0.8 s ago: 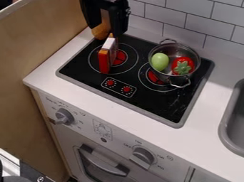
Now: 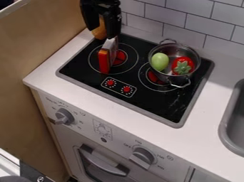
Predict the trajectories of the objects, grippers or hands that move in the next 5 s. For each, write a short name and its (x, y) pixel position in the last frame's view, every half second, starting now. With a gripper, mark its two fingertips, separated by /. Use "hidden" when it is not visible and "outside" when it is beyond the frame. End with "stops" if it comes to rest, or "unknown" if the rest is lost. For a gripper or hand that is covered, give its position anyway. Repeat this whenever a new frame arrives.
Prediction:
red and orange box: (108, 54) (108, 54) (108, 54) (108, 54) (108, 54) (108, 54) (109, 48) (118, 52) (133, 72) (148, 92) (155, 104)
black robot gripper: (93, 30)/(112, 38) (87, 37)/(114, 43) (96, 43)/(123, 49) (97, 49)/(119, 54) (97, 54)/(116, 59) (98, 60)/(113, 64) (98, 56)/(113, 61) (105, 64)/(121, 69) (120, 83)/(135, 88) (135, 103)/(149, 108) (140, 113)/(157, 120)

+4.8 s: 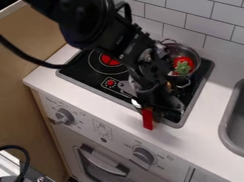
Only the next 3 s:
red and orange box: (157, 105) (153, 102) (151, 101) stops
black robot gripper: (144, 115)/(158, 120) (135, 111)/(157, 119) (130, 106)/(158, 117) (128, 97)/(158, 108) (109, 70)/(141, 80) (92, 49)/(119, 57) (84, 39)/(106, 47)

